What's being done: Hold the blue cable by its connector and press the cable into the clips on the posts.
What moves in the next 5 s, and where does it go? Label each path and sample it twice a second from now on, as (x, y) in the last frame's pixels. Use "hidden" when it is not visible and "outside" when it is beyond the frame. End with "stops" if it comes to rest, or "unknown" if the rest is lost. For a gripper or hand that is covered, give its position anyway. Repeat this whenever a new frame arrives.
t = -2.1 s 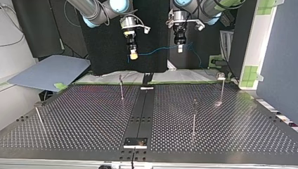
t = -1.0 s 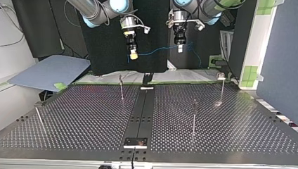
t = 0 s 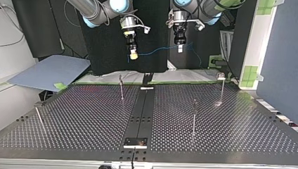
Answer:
blue cable: (177, 52) (177, 52) (177, 52) (177, 52) (177, 52) (178, 51) (178, 50) (178, 48) (179, 50) (181, 53) (182, 58)
robot's left gripper: (180, 52) (180, 52) (180, 52) (180, 52) (180, 52) (183, 48) (183, 47) (183, 47) (185, 49) (186, 51) (188, 59)
robot's right gripper: (134, 55) (134, 55) (134, 55) (134, 55) (134, 55) (134, 55) (135, 54) (136, 46) (136, 48) (141, 56) (146, 65)

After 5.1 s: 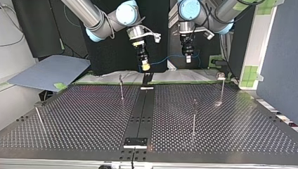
blue cable: (183, 60) (185, 64) (187, 68) (189, 73) (191, 77) (192, 82) (193, 86) (194, 88) (195, 92) (196, 94) (197, 96)
robot's left gripper: (189, 61) (193, 66) (198, 69) (203, 73) (205, 81) (205, 89) (204, 92) (205, 96) (205, 101) (208, 103) (209, 106)
robot's right gripper: (146, 65) (148, 68) (153, 75) (154, 81) (154, 85) (152, 92) (151, 96) (152, 99) (153, 104) (155, 106) (154, 108)

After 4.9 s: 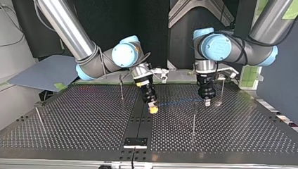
robot's left gripper: (208, 105) (208, 109) (208, 116) (212, 118) (214, 118) (210, 111) (207, 106) (206, 97) (196, 94) (198, 94) (199, 94)
robot's right gripper: (154, 107) (155, 108) (155, 109) (148, 115) (148, 116) (148, 116) (150, 115) stops

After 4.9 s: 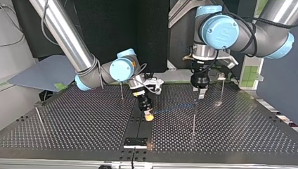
robot's left gripper: (199, 94) (196, 95) (192, 93) (188, 93) (183, 98) (181, 102) (182, 107) (182, 114) (184, 117) (183, 117) (181, 119)
robot's right gripper: (150, 114) (149, 115) (145, 116) stops

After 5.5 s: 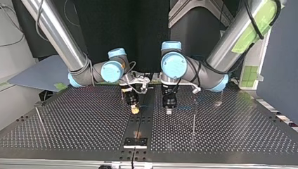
blue cable: (190, 95) (188, 92) (186, 90) (186, 88) (185, 86) (184, 85) (183, 83) (183, 82) (182, 81) (181, 81) (179, 83)
robot's left gripper: (169, 113) (160, 104) (156, 92) (150, 88) (146, 84) (143, 79) (138, 76) (139, 73) (140, 67) (136, 68) (131, 71)
robot's right gripper: (136, 107) (129, 99) (124, 96) (122, 89) (119, 83) (112, 78) (111, 70) (111, 64) (109, 66) (106, 67) (102, 71)

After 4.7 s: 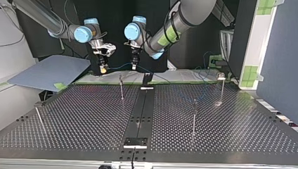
blue cable: (180, 82) (179, 83) (178, 84) (178, 85) (177, 86) (177, 87) (177, 87) (177, 88) (176, 90) stops
robot's left gripper: (134, 69) (130, 75) (129, 75) (127, 76) (127, 77) (125, 82) (127, 83) (129, 85) (130, 91) (130, 92) (133, 90)
robot's right gripper: (105, 69) (99, 72) (97, 75) (97, 75) (96, 79) (96, 80) (96, 81) (95, 82) (95, 85) stops

